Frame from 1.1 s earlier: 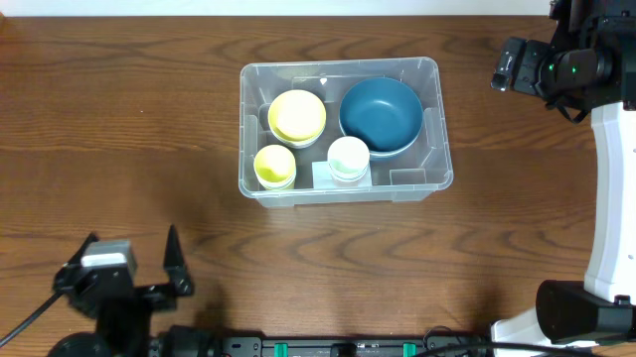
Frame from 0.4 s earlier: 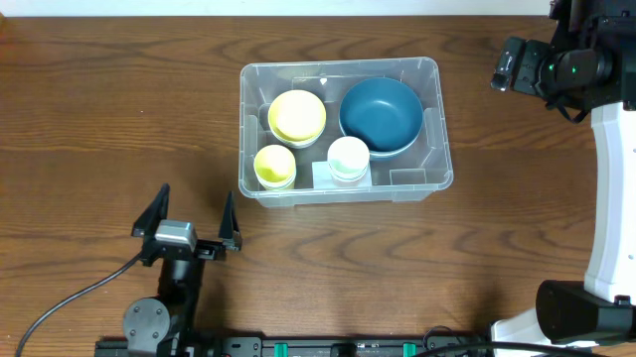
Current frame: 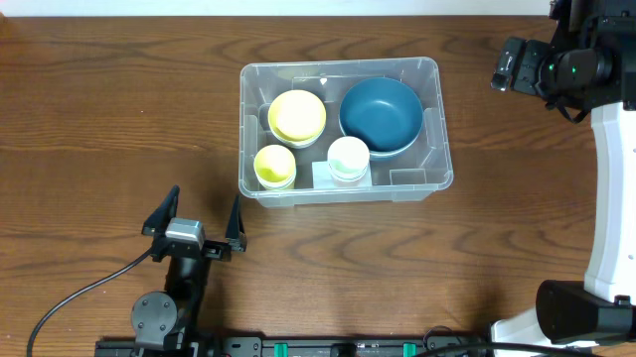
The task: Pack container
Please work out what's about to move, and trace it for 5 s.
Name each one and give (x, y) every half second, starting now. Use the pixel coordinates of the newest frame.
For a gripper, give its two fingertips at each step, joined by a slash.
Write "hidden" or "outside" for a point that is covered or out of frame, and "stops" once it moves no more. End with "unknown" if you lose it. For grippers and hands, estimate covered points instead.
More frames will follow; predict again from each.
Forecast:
robot's left gripper: (180, 185)/(237, 195) (191, 194)/(244, 203) stops
robot's right gripper: (503, 73)/(563, 89) (503, 73)/(563, 89) (503, 73)/(563, 89) (503, 73)/(563, 89) (505, 78)/(567, 92) (480, 49)/(542, 59) (461, 86)/(519, 92) (500, 155)/(557, 164) (488, 186)/(540, 194) (483, 191)/(534, 199) (474, 197)/(527, 201)

